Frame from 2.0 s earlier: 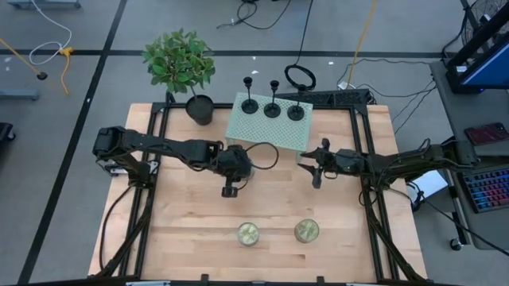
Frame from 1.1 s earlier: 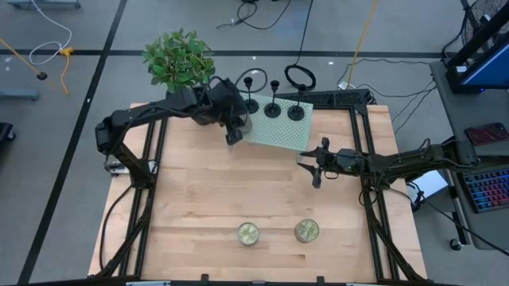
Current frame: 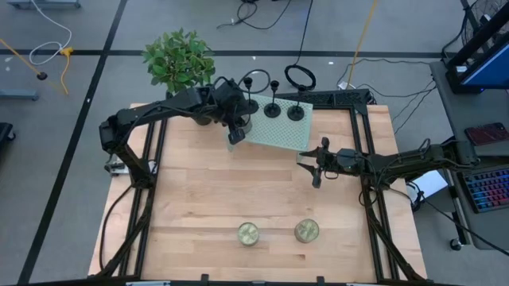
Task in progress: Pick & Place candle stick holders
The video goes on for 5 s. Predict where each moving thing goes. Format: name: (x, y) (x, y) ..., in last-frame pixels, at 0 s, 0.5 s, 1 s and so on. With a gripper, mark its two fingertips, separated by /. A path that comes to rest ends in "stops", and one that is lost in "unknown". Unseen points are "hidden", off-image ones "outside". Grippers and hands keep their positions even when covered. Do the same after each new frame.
robot's left gripper: (245, 124)/(245, 124) (244, 123)/(245, 125) (247, 121)/(248, 123) (245, 119)/(245, 121) (230, 119)/(231, 121) (228, 148)/(227, 150) (228, 168)/(227, 170) (230, 167)/(230, 169) (237, 183)/(236, 185) (236, 214)/(235, 216) (246, 224)/(240, 232)
robot's right gripper: (296, 161)/(299, 153) (296, 161)/(299, 153) (296, 161)/(299, 153) (296, 160)/(298, 152) (294, 159)/(297, 151) (286, 176)/(286, 167) (276, 195)/(275, 185) (290, 225)/(288, 215) (305, 228)/(305, 219) (299, 225)/(297, 215) (282, 194)/(280, 185)

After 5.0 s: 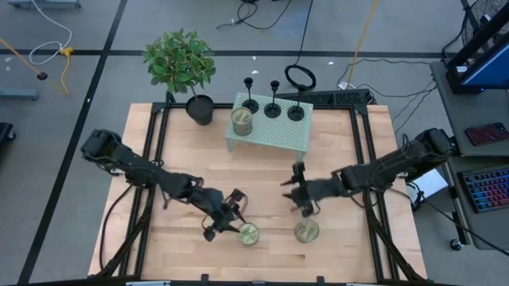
glass jar candle: (248, 234) (248, 234) (248, 234) (247, 235) (241, 230) (247, 213) (260, 165) (270, 138) (271, 129) stops
robot's left gripper: (246, 224)/(240, 232) (248, 233)/(244, 239) (245, 239)/(241, 244) (243, 239)/(240, 245) (239, 237)/(238, 239) (243, 222)/(243, 222) (252, 174)/(252, 174) (269, 147)/(269, 147) (268, 132)/(268, 132) (267, 133)/(267, 134) (272, 129)/(272, 132)
robot's right gripper: (282, 194)/(280, 185) (278, 184)/(276, 175) (277, 183)/(275, 174) (276, 188)/(274, 179) (276, 188)/(273, 178) (276, 189)/(275, 180) (281, 206)/(280, 196) stops

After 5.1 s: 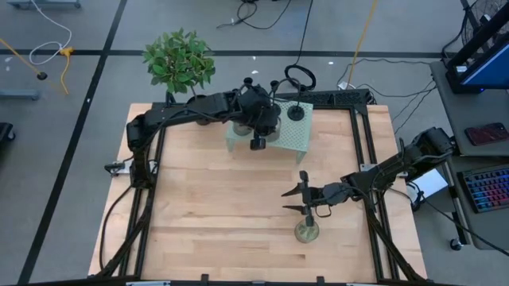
glass jar candle: (306, 231) (306, 231) (306, 231) hidden hidden hidden hidden (274, 203) (286, 157) (294, 133) (297, 132)
robot's left gripper: (274, 128)/(274, 130) (268, 122)/(268, 124) (248, 117)/(248, 119) (234, 122)/(234, 125) (235, 121)/(235, 124) (235, 121)/(235, 124) (237, 119)/(237, 122) (229, 129)/(228, 131) (217, 123)/(217, 125) (213, 122)/(213, 125) (212, 123)/(212, 126)
robot's right gripper: (282, 205)/(281, 196) (286, 214)/(284, 203) (286, 228)/(283, 217) (302, 248)/(303, 238) (305, 245)/(307, 235) (304, 244)/(305, 238) (303, 243)/(303, 243) (282, 225)/(282, 225) (289, 165)/(289, 165) (298, 134)/(298, 134) (298, 138)/(298, 138)

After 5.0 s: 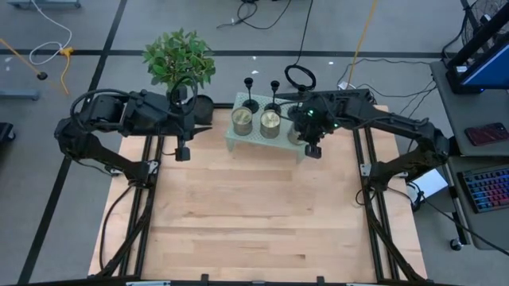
robot's left gripper: (212, 123)/(212, 126) (212, 123)/(212, 126) (209, 122)/(209, 124) (189, 127)/(189, 130) (200, 151)/(200, 153) (203, 161)/(204, 163) (201, 162)/(201, 164) (201, 164)/(202, 166) (201, 167)/(201, 169) (196, 175)/(196, 177) (199, 168)/(199, 171)
robot's right gripper: (298, 138)/(298, 138) (293, 136)/(293, 133) (291, 131)/(292, 125) (305, 140)/(305, 135) (311, 153)/(311, 151) (317, 163)/(317, 160) (318, 166)/(318, 163) stops

